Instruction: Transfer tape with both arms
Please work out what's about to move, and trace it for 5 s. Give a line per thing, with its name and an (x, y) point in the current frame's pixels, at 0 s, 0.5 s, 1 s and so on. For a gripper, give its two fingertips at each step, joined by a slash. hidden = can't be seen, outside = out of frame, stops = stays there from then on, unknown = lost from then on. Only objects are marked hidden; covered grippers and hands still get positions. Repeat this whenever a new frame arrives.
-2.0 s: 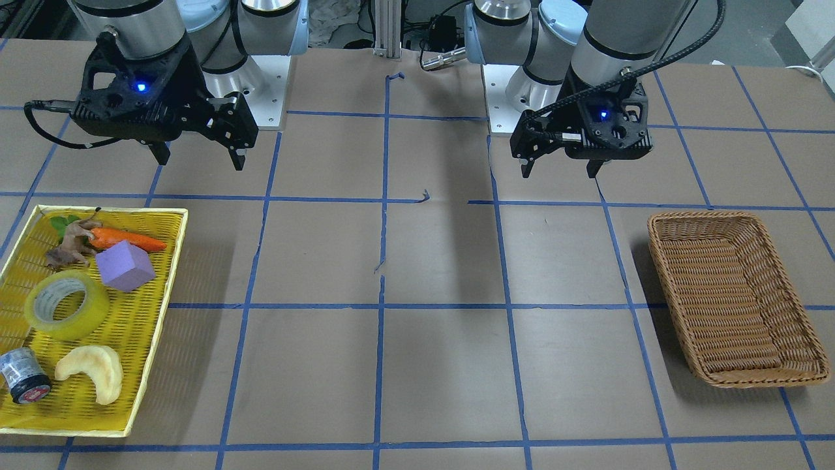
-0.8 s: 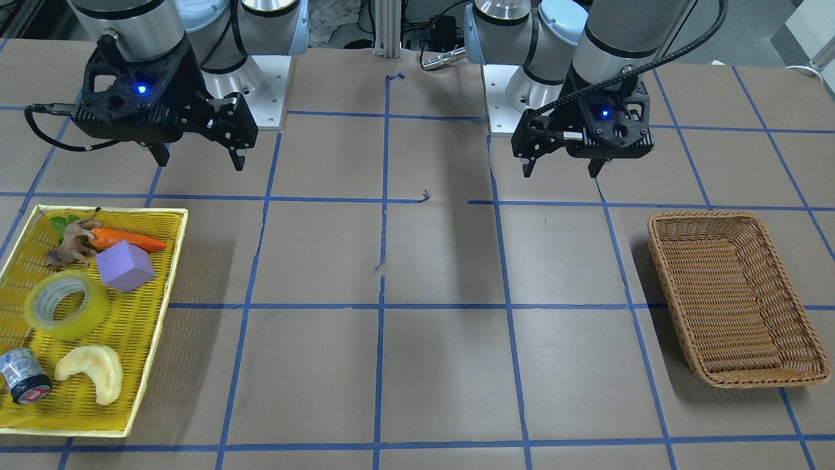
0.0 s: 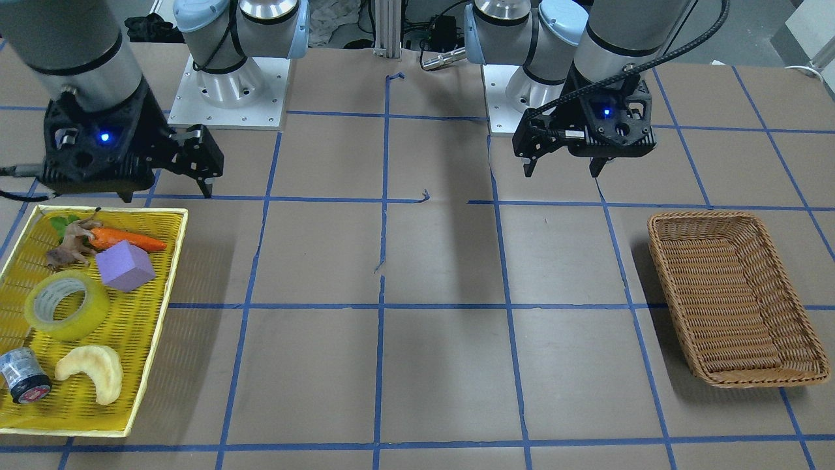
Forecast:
yellow tape roll: (67, 304) (67, 304) (67, 304) (67, 304) (66, 305) (64, 306) (50, 309) (94, 313) (205, 316) (316, 320) (359, 333)
robot's right gripper: (204, 192)/(131, 196) (89, 239)/(18, 259) (43, 288)/outside (51, 295)/outside (64, 304)/(22, 324) (52, 314)/(32, 323) (28, 318)/(14, 323) (21, 330)/(6, 336) (146, 341)/(131, 346) (302, 326)/(290, 328) (347, 336)/(335, 338)

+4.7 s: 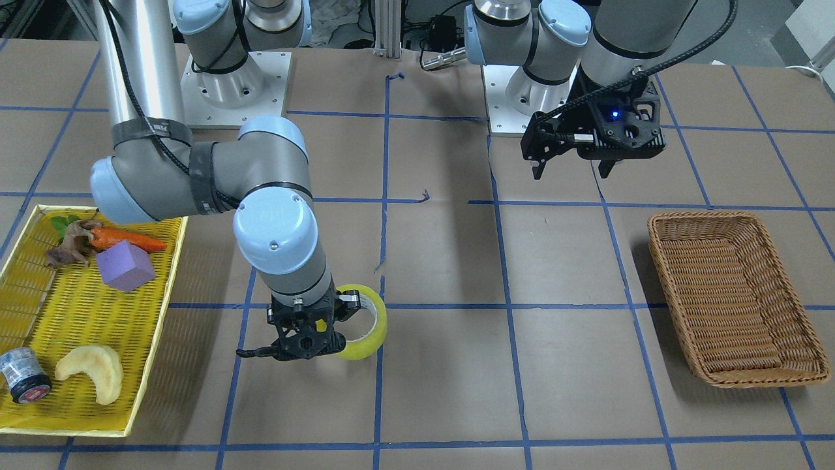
yellow tape roll: (354, 321) (362, 338) (370, 356) (372, 360) (372, 360) (372, 360) (372, 360) (372, 360) (375, 360) (415, 357) (456, 353)
robot's left gripper: (597, 175)/(538, 177) (597, 175)/(538, 177) (598, 178)/(538, 179) (617, 192)/(557, 192) (609, 250)/(551, 251) (539, 319)/(482, 318) (459, 357)/(405, 356) (427, 360)/(379, 363) (415, 365)/(380, 367) (402, 366)/(390, 366) (472, 358)/(459, 358)
robot's right gripper: (329, 324)/(317, 326) (349, 348)/(337, 350) (354, 361)/(342, 363) (365, 350)/(321, 359) (283, 273)/(215, 278) (230, 183)/(157, 183) (231, 173)/(160, 174) stops

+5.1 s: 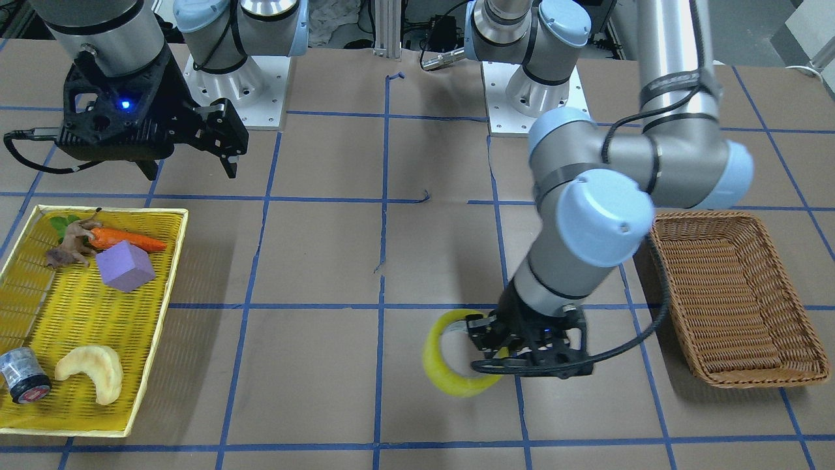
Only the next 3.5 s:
yellow tape roll: (463, 352) (605, 314) (744, 277) (735, 283) (727, 288) stops
robot's left gripper: (502, 354)/(489, 354) (691, 304)/(677, 304) (772, 280)/(760, 279) (760, 284)/(749, 283) (766, 289)/(750, 288) (806, 272)/(760, 273) (800, 211)/(749, 222) (708, 196)/(644, 200)

